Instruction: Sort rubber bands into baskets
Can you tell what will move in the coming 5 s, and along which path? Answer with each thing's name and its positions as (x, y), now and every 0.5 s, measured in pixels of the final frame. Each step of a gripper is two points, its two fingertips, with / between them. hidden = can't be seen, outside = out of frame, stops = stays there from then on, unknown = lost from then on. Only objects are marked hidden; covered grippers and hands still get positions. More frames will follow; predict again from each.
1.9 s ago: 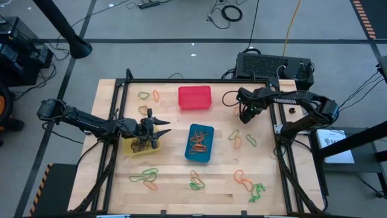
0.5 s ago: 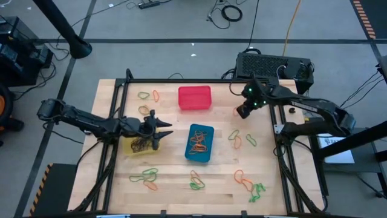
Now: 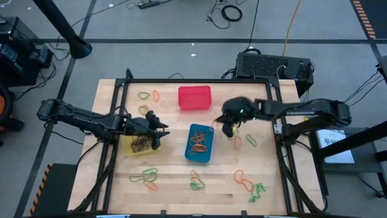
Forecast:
orange rubber band: (214, 125) (200, 139) stops
orange rubber band: (195, 178) (195, 178) (195, 178) (195, 178) (195, 178) (195, 178) (195, 178) hidden hidden (197, 178) (196, 155)
robot's left gripper: (169, 126)/(170, 132) (160, 124)/(162, 129) (156, 126)/(158, 132) (158, 135)/(159, 140) (159, 158)/(157, 165) (160, 158)/(159, 165) (161, 159)/(160, 165) (161, 159)/(159, 165) (161, 159)/(159, 165) (161, 157)/(160, 164) (164, 150)/(163, 156)
robot's right gripper: (216, 120)/(216, 120) (202, 136)/(202, 136) (200, 141)/(200, 137) (194, 155)/(193, 149) (192, 172)/(190, 167) (199, 182)/(195, 179) (201, 175)/(196, 174) (199, 176)/(195, 176) (196, 176)/(196, 176) (196, 174)/(196, 174) (200, 149)/(200, 149)

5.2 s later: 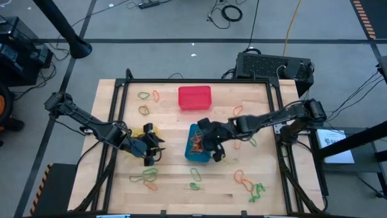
orange rubber band: (195, 145) (196, 152) stops
orange rubber band: (144, 110) (144, 110) (144, 110) (144, 110) hidden hidden hidden hidden (143, 107) (154, 110) (179, 122)
robot's left gripper: (165, 142)/(165, 149) (167, 126)/(168, 133) (159, 107)/(162, 112) (149, 100)/(153, 103) (143, 104)/(146, 107) (141, 105)/(144, 109) (143, 104)/(145, 106) (145, 102)/(145, 102) (146, 99)/(147, 99) (157, 100)/(157, 100) (181, 118)/(181, 119)
robot's right gripper: (198, 145)/(198, 145) (202, 148)/(201, 145) (212, 136)/(210, 132) (217, 123)/(216, 120) (212, 120)/(211, 117) (212, 121)/(211, 117) (212, 121)/(211, 117) (212, 120)/(211, 117) (212, 120)/(211, 117) (212, 123)/(211, 119) (211, 129)/(210, 126)

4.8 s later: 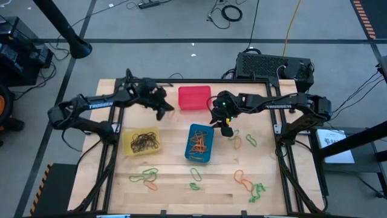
orange rubber band: hidden hidden hidden (238, 110) (238, 110) (238, 110) hidden hidden hidden (220, 115) (206, 128)
orange rubber band: (171, 114) (190, 134) (197, 138) stops
robot's left gripper: (174, 109)/(174, 109) (191, 130)/(191, 130) (199, 138)/(199, 138) (199, 136)/(199, 137) (197, 131)/(197, 136) (179, 105)/(180, 110) (177, 96)/(179, 101) (178, 97)/(180, 102) (178, 97)/(180, 102) (186, 109)/(186, 113) (196, 112)/(195, 118)
robot's right gripper: (211, 128)/(210, 124) (212, 132)/(211, 129) (217, 140)/(217, 137) (214, 140)/(214, 136) (211, 138)/(211, 135) (212, 138)/(212, 135) (221, 126)/(222, 122) (231, 114)/(234, 111) (234, 116)/(236, 114) (226, 116)/(226, 116) (206, 129)/(206, 129)

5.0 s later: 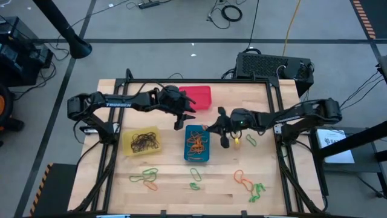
orange rubber band: (206, 128) (198, 143) (198, 146) stops
orange rubber band: (239, 176) (239, 176) (239, 176) (239, 176) (239, 176) (239, 176) (239, 176) (228, 175) (204, 158) (198, 148) (193, 140)
robot's left gripper: (196, 112)/(195, 118) (183, 112)/(183, 117) (183, 118)/(182, 122) (180, 122)/(180, 127) (180, 122)/(180, 127) (180, 126)/(180, 130) (180, 135)/(179, 140) (179, 141)/(178, 145) (175, 140)/(174, 145) (166, 158)/(164, 162) (159, 176)/(158, 180)
robot's right gripper: (206, 129)/(206, 129) (198, 144)/(198, 144) (201, 146)/(201, 143) (223, 151)/(223, 145) (237, 171)/(237, 166) (240, 172)/(239, 166) (237, 175)/(236, 173) (230, 176)/(230, 176) (205, 156)/(205, 156) (196, 136)/(196, 136) (196, 138)/(196, 136)

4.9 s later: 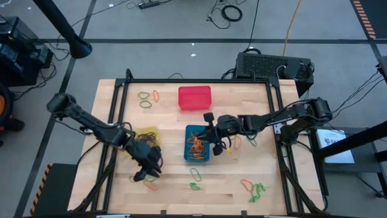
orange rubber band: (151, 185) (151, 185) hidden hidden hidden hidden (161, 182) (181, 152) (194, 139) (199, 137) (199, 138)
robot's left gripper: (161, 173)/(159, 177) (155, 187)/(153, 191) (153, 189)/(151, 194) (153, 189)/(151, 193) (152, 187)/(151, 191) (151, 189)/(151, 190) (162, 185)/(162, 185) (183, 150)/(183, 150) (196, 143)/(196, 143) (198, 133)/(198, 133) (199, 134)/(199, 136)
robot's right gripper: (196, 138)/(196, 136) (194, 137)/(193, 131) (198, 138)/(198, 130) (199, 145)/(199, 138) (198, 152)/(197, 144) (198, 152)/(197, 145) (203, 163)/(201, 156) (214, 158)/(212, 151) (216, 141)/(214, 135) (224, 120)/(223, 113) (234, 98)/(236, 91)

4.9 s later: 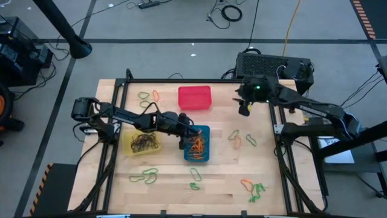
orange rubber band: (156, 96) hidden hidden hidden hidden hidden (186, 119) (192, 131) (197, 140) (197, 142) (197, 144)
robot's left gripper: (198, 133)/(199, 134) (197, 122)/(198, 126) (166, 96)/(168, 99) (157, 94)/(159, 96) (157, 98)/(160, 101) (158, 100)/(158, 100) (178, 104)/(179, 104) (193, 136)/(193, 136) (196, 140)/(196, 140) (196, 140)/(195, 143) (196, 135)/(196, 141)
robot's right gripper: (232, 99)/(234, 93) (234, 104)/(236, 97) (232, 107)/(234, 101) (232, 109)/(234, 103) (232, 109)/(234, 103) (232, 109)/(234, 103) (230, 113)/(232, 107) (230, 114)/(233, 109) (235, 134)/(237, 129) (236, 137)/(239, 132) (238, 140)/(241, 135)

